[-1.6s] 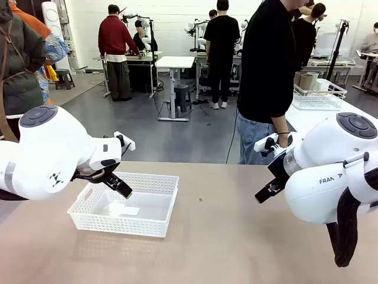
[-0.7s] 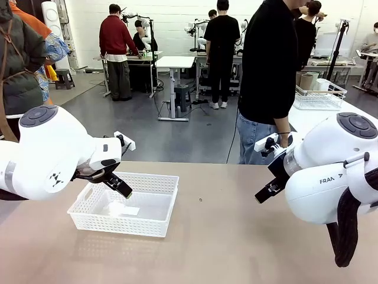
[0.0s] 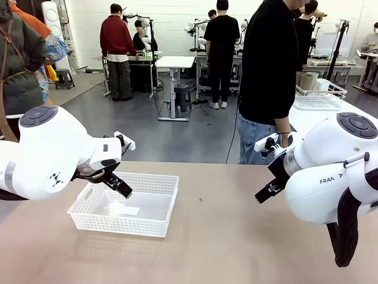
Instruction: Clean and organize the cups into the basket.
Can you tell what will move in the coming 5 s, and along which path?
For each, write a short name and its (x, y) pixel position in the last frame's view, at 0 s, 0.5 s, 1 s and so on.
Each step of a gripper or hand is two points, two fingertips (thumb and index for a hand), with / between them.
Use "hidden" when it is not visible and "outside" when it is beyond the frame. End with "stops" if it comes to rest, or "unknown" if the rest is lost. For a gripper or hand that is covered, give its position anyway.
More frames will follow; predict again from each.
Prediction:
brown cup: (306, 84) hidden hidden hidden (311, 68) (312, 63) (313, 56) (313, 59) (312, 67) (309, 68) (307, 66)
blue cloth: hidden hidden hidden hidden (322, 95) (320, 89) (319, 82) (318, 82) (319, 87) (314, 91) (308, 90)
hand on the left: outside outside outside (311, 72)/(314, 73) (311, 63)/(317, 61) (309, 61)/(315, 58) (307, 61)/(312, 57) (307, 62)/(311, 59) (308, 65)/(313, 64) (306, 65)/(311, 63) (303, 64)/(309, 60)
hand on the right: (289, 154)/(285, 160) outside outside outside (340, 88)/(347, 93) (336, 76)/(343, 79) (330, 62)/(339, 61) (328, 57)/(337, 58) (329, 60)/(337, 63) (330, 62)/(336, 66) (335, 61)/(342, 64)
robot's left gripper: (129, 196)/(111, 183) (125, 181)/(107, 165) (99, 193)/(85, 171) (91, 193)/(77, 168) (102, 182)/(87, 165) (62, 126)/(60, 140) (7, 96)/(12, 126) outside outside stops
robot's right gripper: (280, 188)/(259, 201) (283, 167)/(261, 180) (299, 177)/(278, 195) (310, 188)/(288, 211) (297, 185)/(277, 200) (328, 169)/(332, 157) (377, 177)/outside outside outside stops

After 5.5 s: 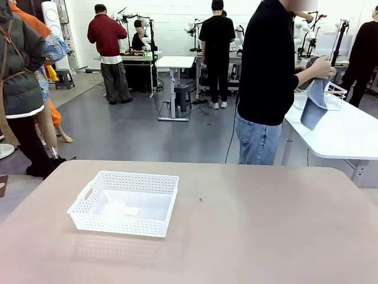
brown cup: (308, 73) (313, 86) (321, 165) (294, 200) stops
blue cloth: (316, 101) (309, 105) (314, 103) (312, 104) (311, 100) (304, 96) (292, 101) (295, 102) (302, 103) (308, 101) (309, 93)
hand on the left: (305, 68)/(309, 65) (311, 69)/(318, 70) (323, 77)/(322, 80) (324, 78)/(322, 82) (321, 73)/(319, 77) (312, 67)/(311, 71) (302, 69)/(303, 73) (305, 70)/(306, 74) (311, 71)/(313, 75) (317, 71)/(319, 75) (322, 66)/(325, 69)
hand on the right: (327, 58)/(334, 70) (330, 73)/(340, 79) (331, 145)/(331, 157) (309, 176)/(300, 191) (319, 141)/(318, 151) (327, 86)/(332, 91) (307, 76)/(309, 80) (310, 74)/(312, 78) (319, 75)/(322, 79) (325, 75)/(329, 78) (323, 71)/(326, 70)
robot's left gripper: outside outside outside outside outside outside (17, 150)/outside (47, 159)/(15, 162) (74, 167)/(44, 172) (74, 167)/(44, 172) (80, 170)/(50, 174)
robot's right gripper: outside outside outside outside outside outside outside (374, 225)/outside (373, 222)/outside (373, 222)/outside (358, 224)/(371, 241)

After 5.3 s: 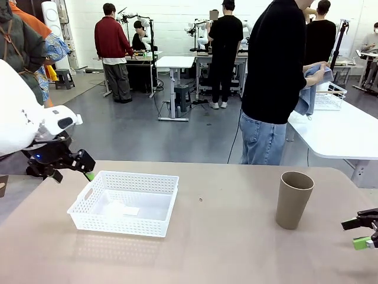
brown cup: (313, 73) (309, 75) (311, 75) (315, 75) (319, 71) (319, 65) (318, 64) (320, 64) (318, 66) (316, 67) (316, 64)
blue cloth: (311, 89) (315, 82) (317, 83) (325, 87) (329, 87) (329, 83) (331, 83) (329, 83) (328, 82) stops
hand on the left: (325, 63)/(329, 66) outside outside outside (318, 63)/(322, 61) (317, 59)/(321, 56) (318, 58)/(322, 56) (319, 57)/(325, 50) (318, 57)/(325, 53) (317, 60)/(323, 55) (315, 57)/(322, 51)
hand on the right: (322, 69)/(324, 66) (318, 68)/(322, 63) (318, 69)/(321, 64) (321, 68)/(325, 66) (325, 67)/(330, 66) (324, 64)/(331, 62) (320, 62)/(325, 62) (319, 63)/(325, 61) (312, 62)/(318, 60) stops
robot's left gripper: (91, 178)/(63, 180) (98, 186)/(70, 188) (99, 186)/(70, 187) (99, 186)/(70, 187) (94, 192)/(66, 192) (91, 189)/(65, 189) (90, 199)/(64, 197) (89, 205)/(65, 201) (91, 209)/(67, 204) (89, 214)/(66, 207) (90, 213)/(65, 207)
robot's right gripper: (346, 229)/(357, 247) (340, 210)/(348, 230) (338, 204)/(345, 224) (339, 204)/(346, 224) (331, 203)/(338, 224) (318, 200)/(325, 221) (312, 199)/(319, 220) (304, 198)/(313, 219) (294, 199)/(304, 220) (286, 199)/(295, 219) (278, 199)/(287, 219)

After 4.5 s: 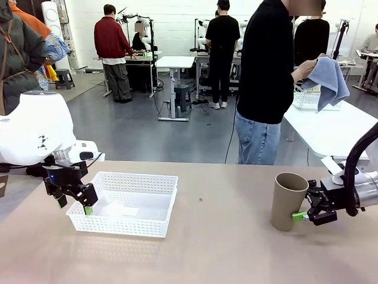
white plastic basket: (125, 204) (125, 204) (125, 204) (125, 204) (125, 204) (126, 204) (126, 204) (140, 204) (160, 203) (181, 202) (197, 201)
brown cup: (288, 201) (288, 201) (285, 200) (283, 200) (281, 200) (280, 200) (283, 198) (300, 182) (319, 165) (336, 150) (351, 138)
blue cloth: (328, 82) (328, 79) (329, 79) (329, 80) (329, 80) (332, 83) (328, 85) (327, 88) (327, 89) (328, 90) (325, 88)
hand on the left: (317, 60)/(323, 55) (315, 57)/(322, 51) (316, 58)/(323, 53) (316, 59)/(323, 54) (316, 60)/(323, 55) (317, 60)/(324, 55) (316, 63)/(324, 59) (316, 64)/(324, 60) (317, 64)/(324, 61) (317, 64)/(323, 61) (315, 66)/(321, 63)
hand on the right: (312, 63)/(318, 60) (313, 60)/(319, 57) (314, 61)/(320, 59) (315, 62)/(321, 60) (316, 63)/(322, 61) (317, 64)/(322, 62) (318, 66)/(324, 66) (321, 67)/(327, 70) (323, 68)/(329, 71) (324, 68)/(331, 71) (327, 68)/(335, 71)
robot's left gripper: (89, 214)/(66, 207) (90, 213)/(65, 207) (92, 211)/(65, 208) (88, 215)/(71, 212) (86, 216)/(73, 214) (80, 216)/(78, 215) (79, 216)/(78, 215) (89, 217)/(88, 217) (123, 215)/(121, 215) (147, 212)/(145, 212) (152, 212)/(150, 212)
robot's right gripper: (286, 199)/(295, 219) (278, 199)/(287, 219) (275, 200)/(283, 219) (270, 207)/(274, 217) (270, 209)/(273, 216) (270, 204)/(277, 220) (272, 202)/(279, 218) (283, 188)/(292, 204) (326, 147)/(334, 163) (333, 141)/(341, 157) (331, 143)/(339, 158)

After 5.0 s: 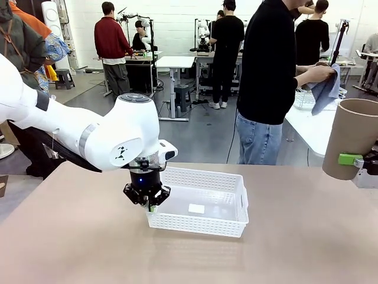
brown cup: (351, 138) (351, 138) (347, 134) (301, 119) (248, 170) (232, 184) (225, 183) (223, 182) (217, 190) (213, 194) (210, 202)
blue cloth: (325, 88) (317, 86) (318, 86) (322, 85) hidden hidden hidden hidden (322, 92) (319, 94) (314, 97)
hand on the left: (315, 66)/(321, 63) (306, 65)/(311, 64) (301, 67)/(307, 64) (302, 68)/(307, 67) outside outside outside outside outside outside outside
hand on the right: (327, 68)/(335, 71) (316, 62)/(322, 69) (319, 65)/(325, 66) (316, 66)/(321, 70) outside outside outside outside outside outside outside
robot's right gripper: (331, 143)/(339, 158) (331, 143)/(339, 158) (328, 141)/(336, 158) (299, 131)/(303, 147) (252, 174)/(259, 192) (236, 189)/(243, 206) (228, 189)/(234, 204) (227, 187)/(233, 203) (218, 197)/(225, 212) (215, 201)/(220, 214) (212, 211)/(215, 222)

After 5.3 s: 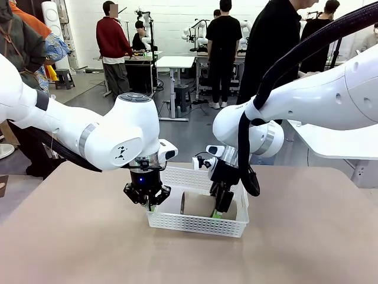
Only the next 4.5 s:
brown cup: hidden hidden hidden (320, 78) (314, 78) (308, 101) (300, 150) (292, 200) stops
blue cloth: (311, 99) (314, 96) (321, 93) (321, 96) (316, 95) (319, 92) (318, 97) (318, 102) (319, 96) (295, 97)
hand on the left: outside outside outside (307, 72)/(313, 71) (306, 71)/(312, 68) (309, 74)/(314, 71) (317, 81)/(320, 77) (326, 87)/(327, 82) (321, 77)/(319, 75) (305, 69)/(305, 73)
hand on the right: (313, 73)/(320, 74) (311, 73)/(318, 75) outside (330, 65)/(337, 71) (327, 61)/(334, 70) (320, 86)/(324, 92) (312, 130)/(303, 140) (304, 174)/(283, 187) (337, 101)/(341, 105) (311, 71)/(315, 78)
robot's right gripper: (211, 212)/(215, 223) (211, 204)/(215, 216) (250, 173)/(259, 191) (323, 181)/(340, 207) (347, 192)/(366, 215) (352, 191)/(369, 212) (350, 190)/(367, 212) (350, 190)/(367, 212) (350, 190)/(367, 212) (346, 192)/(363, 213)

